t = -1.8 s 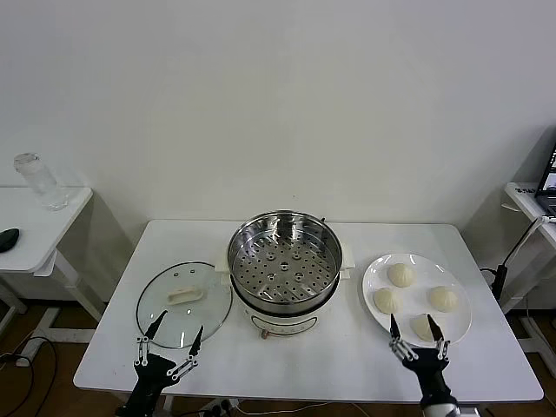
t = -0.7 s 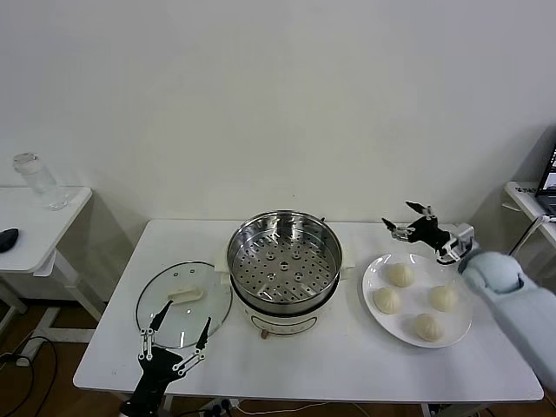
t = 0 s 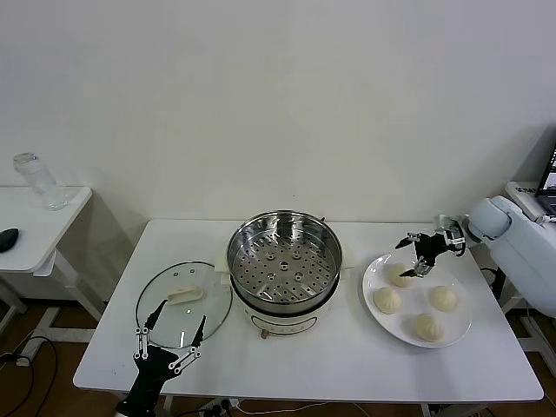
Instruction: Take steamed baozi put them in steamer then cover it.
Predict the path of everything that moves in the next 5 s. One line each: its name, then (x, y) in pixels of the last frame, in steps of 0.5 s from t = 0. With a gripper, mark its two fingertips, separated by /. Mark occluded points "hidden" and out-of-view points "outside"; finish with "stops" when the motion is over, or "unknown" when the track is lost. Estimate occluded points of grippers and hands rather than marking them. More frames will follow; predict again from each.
white baozi: (400, 275) (400, 275) (399, 275) (396, 264) (369, 229) (324, 211) (292, 233) (290, 236) (287, 239) stops
robot's left gripper: (164, 301)/(205, 317) (162, 301)/(203, 317) (161, 302)/(202, 317) (159, 299)/(200, 315) (160, 297)/(201, 313) (159, 297)/(201, 313) (156, 296)/(199, 312) (151, 293)/(195, 308) (148, 291)/(191, 306) (154, 291)/(196, 307) (154, 292)/(196, 308)
robot's right gripper: (403, 254)/(409, 282) (404, 259)/(413, 286) (401, 264)/(409, 287) (398, 254)/(408, 274) (350, 198)/(367, 217) (298, 212)/(322, 222) (281, 235)/(306, 240) (275, 240)/(303, 245) (288, 222)/(317, 236) (364, 216)/(381, 244) (385, 262)/(398, 291)

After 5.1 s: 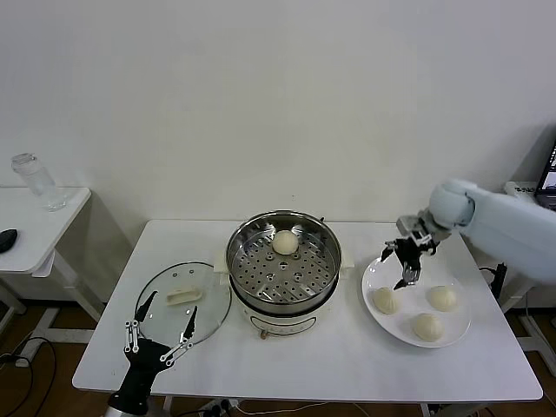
white baozi: (387, 301) (387, 301) (386, 300) (385, 284) (369, 237) (312, 229) (270, 249) (255, 266) stops
robot's right gripper: (385, 268)/(397, 297) (384, 283)/(394, 312) (385, 289)/(393, 313) (385, 274)/(394, 297) (354, 218)/(367, 240) (297, 219)/(310, 240) (260, 246)/(272, 265) (249, 257)/(263, 279) (264, 235)/(282, 262) (365, 225)/(384, 253) (416, 280)/(436, 309)

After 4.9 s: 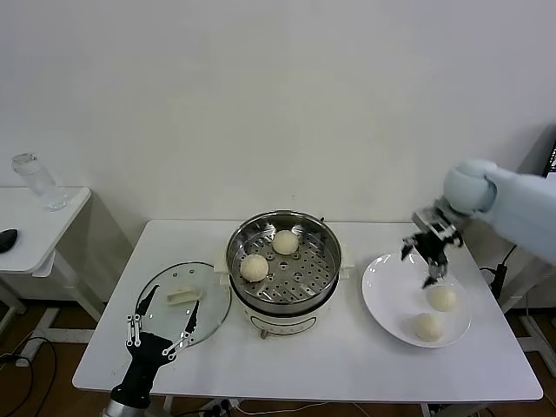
white baozi: (427, 327) (427, 327) (427, 327) (417, 317) (370, 271) (324, 240) (296, 266) (293, 285) stops
robot's right gripper: (412, 271)/(432, 300) (423, 303)/(444, 333) (424, 313)/(443, 342) (424, 314)/(439, 337) (381, 245)/(399, 267) (299, 237)/(326, 251) (282, 269)/(311, 271) (280, 287)/(308, 285) (277, 289)/(311, 285) (293, 239)/(325, 252) (391, 215)/(406, 244)

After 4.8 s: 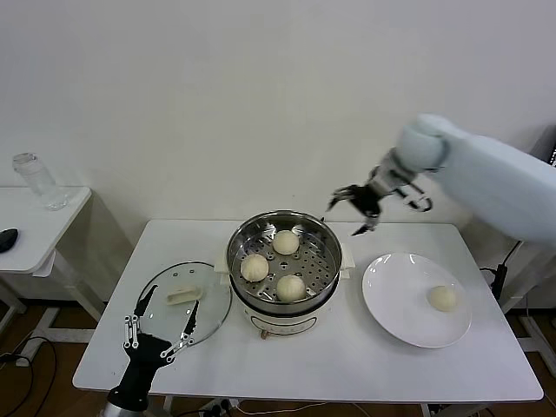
white baozi: (443, 298) (443, 298) (443, 298) (443, 298) (443, 293) (408, 254) (345, 233) (316, 243) (313, 251) (315, 257) (316, 262)
robot's right gripper: (350, 208)/(371, 236) (425, 247)/(437, 277) (441, 277)/(451, 307) (443, 282)/(452, 310) (443, 283)/(452, 306) (405, 238)/(414, 260) (336, 218)/(347, 240) (311, 235)/(324, 255) (310, 245)/(323, 264) (312, 246)/(328, 269) (299, 240)/(316, 266)

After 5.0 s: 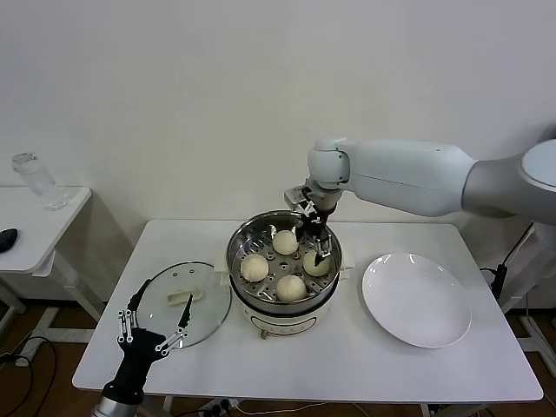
glass lid with white handle: (184, 305) (184, 305) (184, 305) (184, 305) (184, 305) (184, 305) (184, 305) (184, 305) (178, 299) (168, 289) (158, 278)
robot's left gripper: (146, 280)/(191, 296) (144, 268)/(188, 283) (145, 262)/(183, 277) (151, 271)/(176, 289) (165, 290)/(178, 308) (166, 283)/(179, 301) (171, 276)/(183, 294) (171, 267)/(184, 285) (175, 271)/(183, 283) (177, 278)/(179, 281) (158, 261)/(160, 263)
robot's right gripper: (299, 240)/(316, 266) (263, 181)/(262, 217) (339, 140)/(307, 162) (425, 195)/(386, 198) (452, 244)/(413, 242) (452, 260)/(413, 258) (451, 264)/(412, 262) (450, 265)/(411, 263) (453, 259)/(413, 258) (450, 258)/(411, 256) (443, 256)/(404, 255)

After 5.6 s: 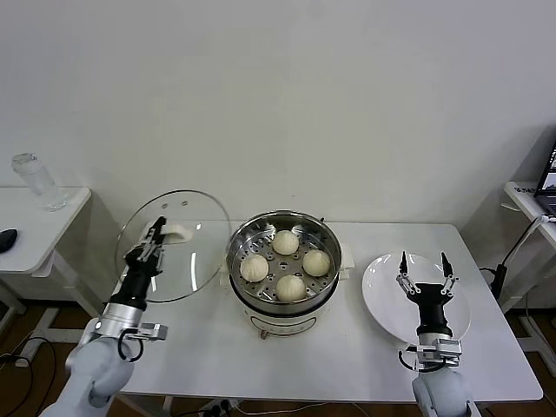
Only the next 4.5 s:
glass lid with white handle: (173, 246) (242, 239) (275, 241) (283, 248) (283, 252) stops
robot's left gripper: (161, 216)/(164, 219) (229, 207)/(232, 210) (269, 205)/(271, 208) (280, 212)/(280, 216) (282, 216)/(282, 220) (282, 219)/(282, 223) (284, 222)/(284, 226) (285, 223)/(285, 226) (284, 223)/(284, 229) (277, 215)/(279, 237)
robot's right gripper: (446, 255)/(406, 254) (443, 259)/(404, 258) (442, 263)/(403, 262) (439, 265)/(401, 264) stops

